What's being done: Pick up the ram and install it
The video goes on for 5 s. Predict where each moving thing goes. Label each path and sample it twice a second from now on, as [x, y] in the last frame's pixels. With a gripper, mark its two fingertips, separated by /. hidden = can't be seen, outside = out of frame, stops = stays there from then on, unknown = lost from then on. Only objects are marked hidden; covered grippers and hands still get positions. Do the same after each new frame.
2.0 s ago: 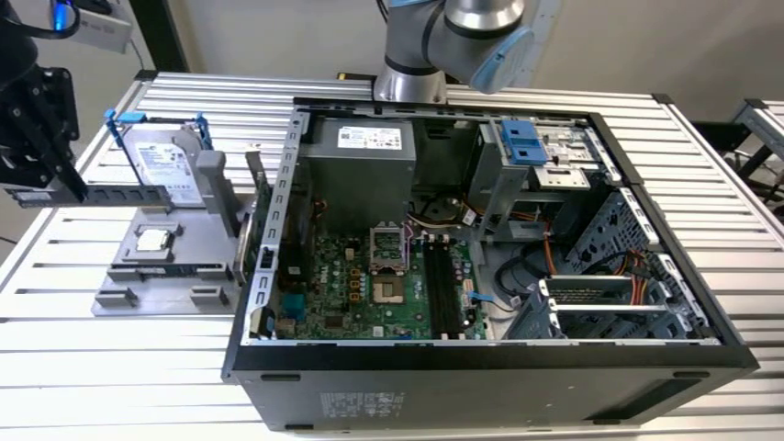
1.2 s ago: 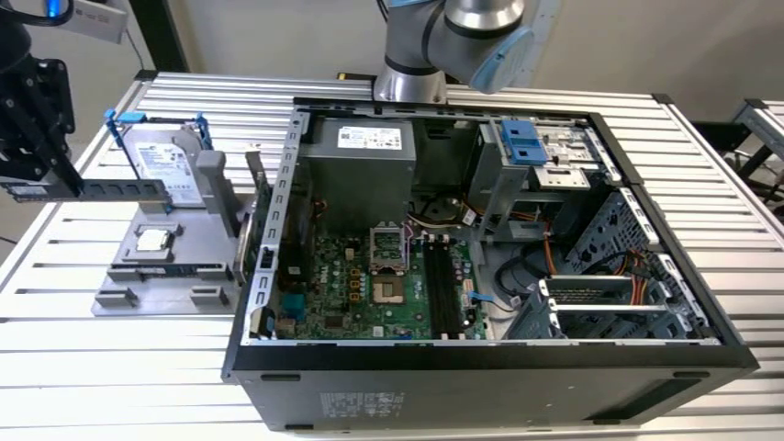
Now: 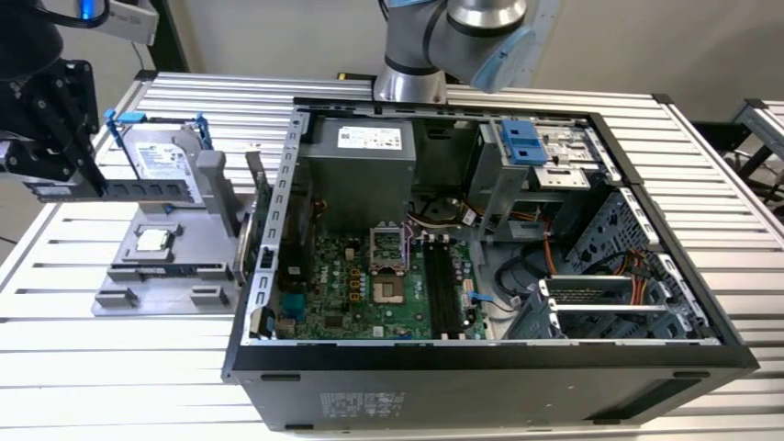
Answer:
RAM stick: [108, 191] [115, 191] [119, 189] [121, 186] [131, 186] [156, 187] [181, 187] [207, 187] [231, 188] [255, 188] [279, 188]
gripper: [94, 193]/[94, 193] [106, 193]/[106, 193] [108, 189]/[108, 189] [108, 188]/[108, 188] [119, 188]/[119, 188] [142, 188]/[142, 188] [167, 189]/[167, 189] [193, 189]/[193, 189] [218, 189]/[218, 189] [243, 190]/[243, 190] [269, 190]/[269, 190]

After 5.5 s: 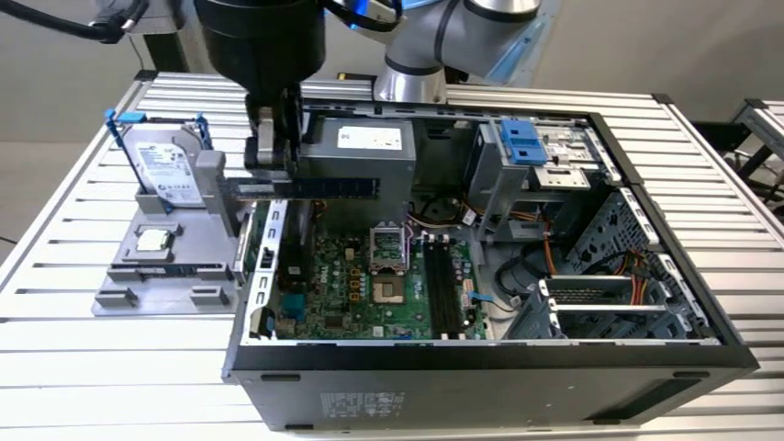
RAM stick: [303, 189] [329, 189] [355, 189] [382, 189] [408, 189] [432, 189] [457, 190] [480, 190] [484, 182] [485, 175] [483, 169]
gripper: [294, 190]/[294, 190] [319, 191]/[319, 191] [343, 191]/[343, 191] [367, 191]/[367, 191] [392, 192]/[392, 192] [415, 192]/[415, 192] [439, 192]/[439, 192] [462, 192]/[462, 192] [471, 188]/[471, 188] [468, 176]/[468, 176] [466, 168]/[466, 168]

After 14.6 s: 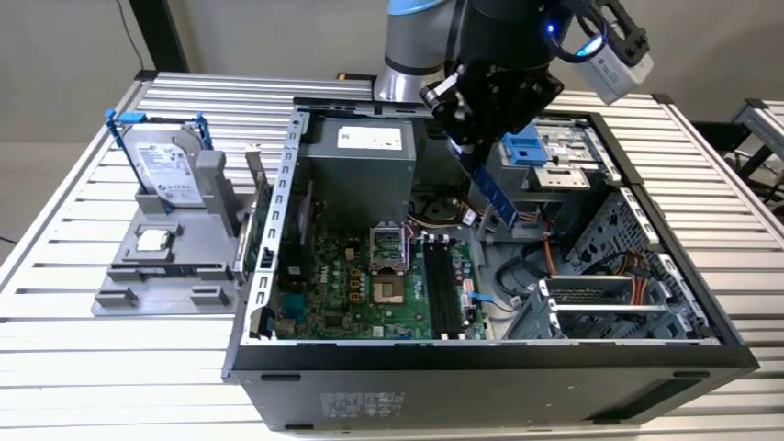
RAM stick: [484, 179] [483, 179] [482, 180] [481, 181] [480, 181] [482, 185] [483, 191] [483, 198] [483, 205] [483, 212] [482, 218]
gripper: [472, 167]/[472, 167] [473, 167]/[473, 167] [473, 167]/[473, 167] [473, 167]/[473, 167] [474, 168]/[474, 168] [477, 173]/[477, 173] [477, 176]/[477, 176] [478, 183]/[478, 183] [479, 189]/[479, 189] [481, 195]/[481, 195] [480, 201]/[480, 201]

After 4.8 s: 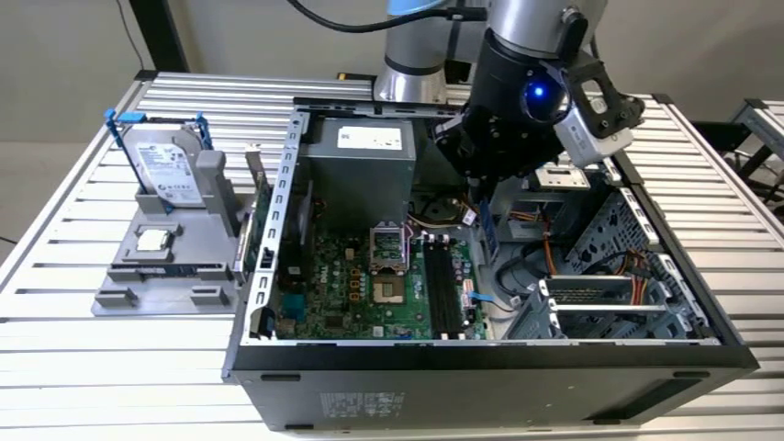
RAM stick: [483, 216] [481, 221] [480, 226] [477, 232] [476, 236] [475, 238] [473, 242] [472, 247] [470, 252] [467, 257] [464, 262]
gripper: [481, 198]/[481, 198] [479, 204]/[479, 204] [478, 210]/[478, 210] [476, 215]/[476, 215] [474, 220]/[474, 220] [473, 223]/[473, 223] [472, 225]/[472, 225] [470, 230]/[470, 230] [468, 235]/[468, 235] [467, 239]/[467, 239] [465, 244]/[465, 244]

